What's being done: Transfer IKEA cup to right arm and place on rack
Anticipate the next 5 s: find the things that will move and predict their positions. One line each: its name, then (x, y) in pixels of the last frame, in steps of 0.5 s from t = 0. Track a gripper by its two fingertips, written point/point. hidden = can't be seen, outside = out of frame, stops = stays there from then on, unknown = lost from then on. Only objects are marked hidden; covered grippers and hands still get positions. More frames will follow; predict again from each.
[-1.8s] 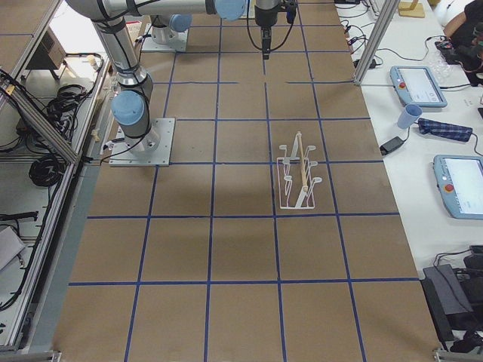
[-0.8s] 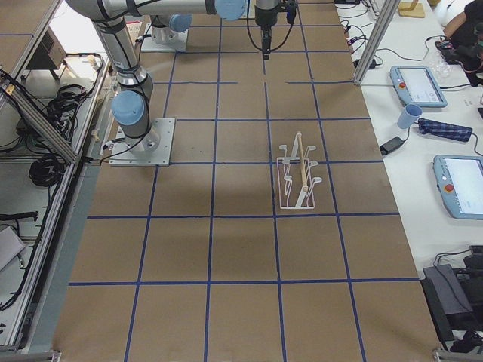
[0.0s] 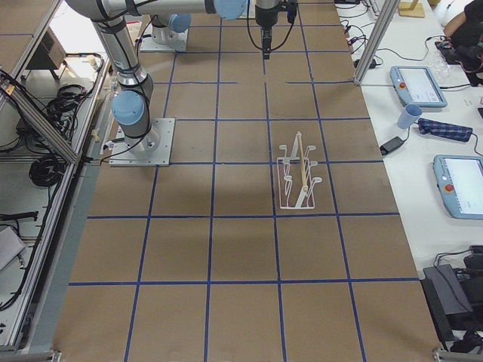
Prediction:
robot's left gripper: outside outside outside outside (264, 5)/(264, 4) (254, 6)/(254, 5) (251, 3)/(251, 2) stops
robot's right gripper: (266, 43)/(266, 59) (262, 41)/(258, 59) (263, 38)/(254, 59) (262, 22)/(248, 44) (264, 7)/(246, 25) (265, 4)/(244, 18) outside/(246, 12) outside/(243, 5) stops

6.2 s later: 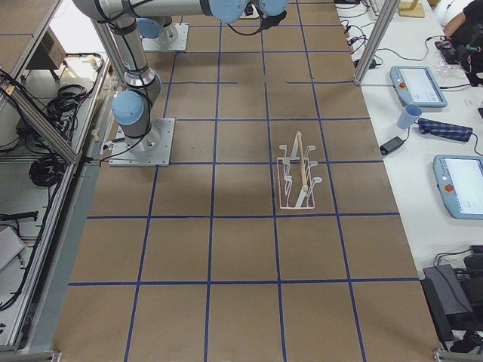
yellow plastic cup: hidden hidden hidden (258, 48) (268, 80) (278, 111) (281, 128) (282, 141) (282, 148) (282, 152) (281, 152)
robot's left gripper: (251, 10)/outside (256, 6)/outside (256, 11)/outside (252, 20)/(250, 5) (253, 25)/(252, 21) (257, 9)/(255, 14) outside outside stops
robot's right gripper: outside outside/(254, 1) (268, 12)/(256, 25) (265, 43)/(260, 58) (277, 69)/(274, 82) (284, 98)/(284, 111) (281, 125)/(281, 138) (284, 131)/(285, 144) (286, 135)/(286, 149) (288, 134)/(289, 153) (291, 123)/(292, 142)

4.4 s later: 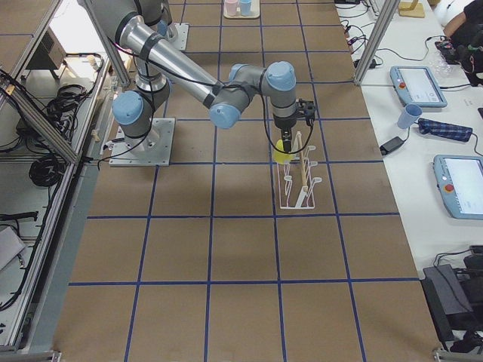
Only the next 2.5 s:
robot's right gripper: (288, 134)/(289, 153) (291, 127)/(292, 146) (283, 101)/(284, 121) (266, 83)/(267, 102) (266, 50)/(269, 66) (269, 35)/(270, 50)

